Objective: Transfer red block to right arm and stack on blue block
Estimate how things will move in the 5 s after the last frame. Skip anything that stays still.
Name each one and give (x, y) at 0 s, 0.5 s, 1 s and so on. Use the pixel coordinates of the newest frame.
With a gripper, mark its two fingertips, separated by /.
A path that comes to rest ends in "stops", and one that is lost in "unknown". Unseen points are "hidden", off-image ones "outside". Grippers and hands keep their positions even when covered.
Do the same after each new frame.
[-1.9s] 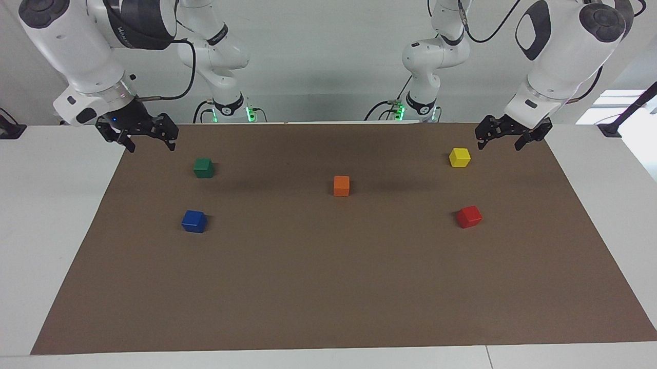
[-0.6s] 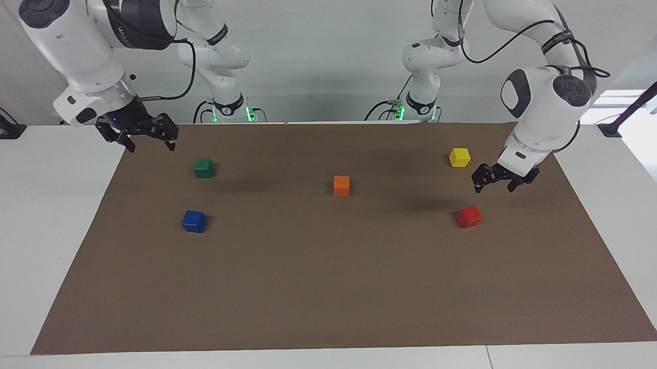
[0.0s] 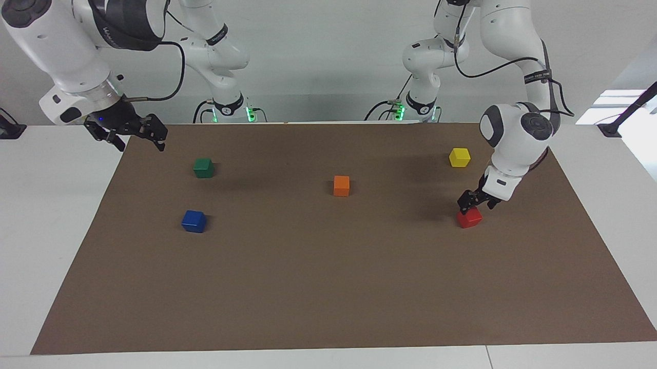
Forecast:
red block: (469, 216) (469, 216) (468, 215) (451, 199) (399, 167) (325, 153) (286, 142) (270, 144) (252, 144) (244, 140) (245, 143)
robot's left gripper: (465, 213)/(490, 207) (458, 221)/(480, 213) (460, 222)/(475, 216) (452, 206)/(461, 197) (400, 176)/(401, 162) (321, 158)/(322, 145) (283, 149)/(283, 136) (270, 152)/(265, 138) (252, 157)/(247, 141) (244, 152)/(241, 136) (245, 154)/(242, 138)
robot's right gripper: (123, 147)/(160, 148) (123, 147)/(159, 147) (138, 150)/(170, 146) (172, 158)/(190, 147) (198, 157)/(200, 145) (201, 167)/(193, 155) (211, 171)/(195, 157) (228, 168)/(206, 154) (256, 161)/(234, 144) (258, 162)/(237, 143) (263, 163)/(244, 145)

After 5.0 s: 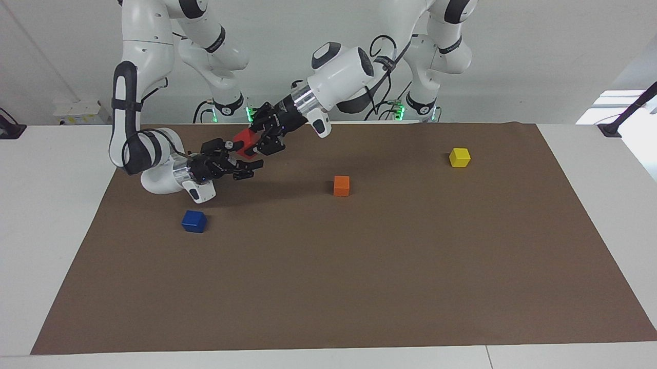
red block: (244, 142) (246, 146) (246, 147) (247, 148) (247, 150) (247, 154) (220, 153) (183, 160) (155, 184) (157, 205) (167, 212)
robot's left gripper: (245, 153)/(242, 138) (248, 158)/(244, 142) (248, 158)/(243, 142) (247, 158)/(243, 142) (250, 160)/(245, 135) (298, 176)/(289, 150) (395, 207)/(382, 182) (467, 212)/(461, 192) (489, 182)/(510, 166) (477, 149)/(507, 139) (464, 133)/(496, 129)
robot's right gripper: (263, 163)/(244, 145) (262, 162)/(250, 150) (261, 162)/(250, 150) (261, 162)/(249, 150) (262, 165)/(252, 154) (259, 168)/(252, 156) (232, 166)/(233, 154) (176, 171)/(188, 163) (144, 200)/(163, 195) (151, 214)/(171, 215) (157, 223)/(176, 224)

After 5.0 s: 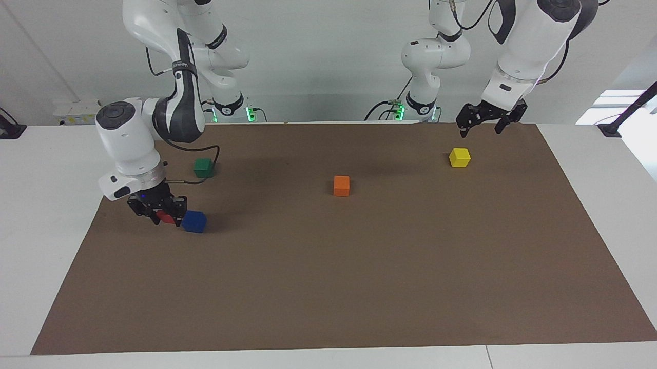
red block: (167, 212) (175, 211) (186, 212) stops
robot's left gripper: (465, 134)/(497, 130) (465, 144)/(497, 141) (464, 142)/(496, 139) (468, 142)/(500, 139) (471, 148)/(504, 145) (474, 151)/(507, 148) stops
robot's right gripper: (157, 223)/(176, 224) (167, 221)/(186, 221) (175, 223)/(193, 223) (174, 226)/(193, 225) (174, 226)/(192, 225) (174, 226)/(193, 225) (175, 226)/(193, 225) (175, 226)/(193, 225) (173, 224)/(197, 223) (169, 221)/(200, 221) (164, 204)/(196, 204)

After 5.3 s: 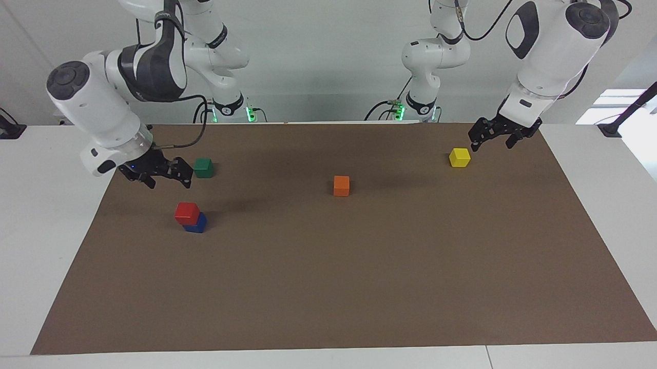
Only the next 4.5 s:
robot's right gripper: (153, 184)/(186, 184) (133, 155)/(169, 155) (131, 158)/(167, 160) (135, 148)/(170, 150) (134, 126)/(169, 128) (133, 132)/(168, 134) (132, 133)/(168, 134) (128, 132)/(164, 134) stops

